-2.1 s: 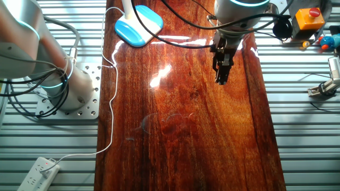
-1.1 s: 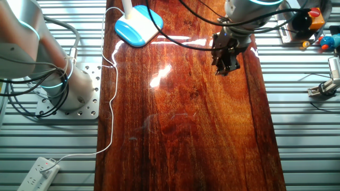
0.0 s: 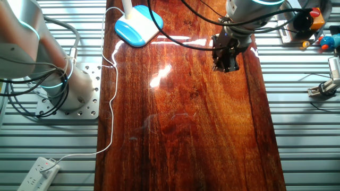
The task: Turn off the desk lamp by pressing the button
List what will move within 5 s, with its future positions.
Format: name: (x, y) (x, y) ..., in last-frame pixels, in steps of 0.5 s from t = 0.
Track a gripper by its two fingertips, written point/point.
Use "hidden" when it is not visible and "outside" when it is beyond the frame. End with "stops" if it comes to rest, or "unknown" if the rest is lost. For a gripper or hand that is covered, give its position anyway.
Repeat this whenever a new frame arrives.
gripper: (216, 69)/(216, 69) (216, 69)/(216, 69) (215, 69)/(215, 69) (215, 69)/(215, 69) (216, 72)/(216, 72) (215, 76)/(215, 76) (215, 76)/(215, 76) (214, 74)/(214, 74) (213, 75)/(213, 75) (213, 78)/(213, 78) (212, 78)/(212, 78)

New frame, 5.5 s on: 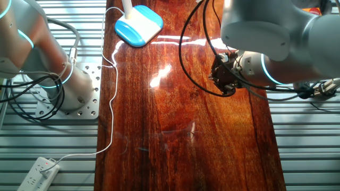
gripper: (211, 77)/(211, 77) (212, 78)/(212, 78) (211, 77)/(211, 77) (211, 77)/(211, 77) (211, 77)/(211, 77) (209, 77)/(209, 77) (199, 65)/(199, 65) (190, 51)/(190, 51) (189, 46)/(189, 46) (182, 41)/(182, 41) (177, 38)/(177, 38)

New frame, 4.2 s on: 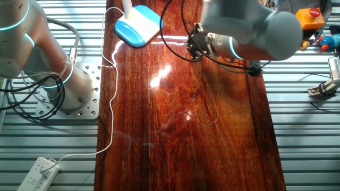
gripper: (185, 43)/(185, 43) (179, 39)/(179, 39) (176, 38)/(176, 38) stops

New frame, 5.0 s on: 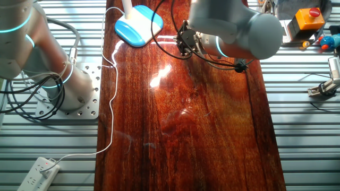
gripper: (175, 39)/(175, 39) (176, 39)/(176, 39) (175, 39)/(175, 39) (171, 38)/(171, 38) (160, 28)/(160, 28) (151, 27)/(151, 27) (147, 27)/(147, 27) (147, 27)/(147, 27) (147, 28)/(147, 28) (148, 24)/(148, 24) (158, 24)/(158, 24)

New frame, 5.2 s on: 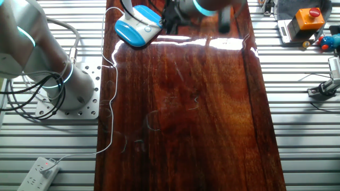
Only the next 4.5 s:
gripper: (162, 23)/(162, 23) (177, 24)/(177, 24) (181, 26)/(181, 26) (182, 29)/(182, 29) (182, 29)/(182, 29) (182, 29)/(182, 29) (182, 29)/(182, 29) (182, 29)/(182, 29) (193, 40)/(193, 40) (201, 50)/(201, 50)

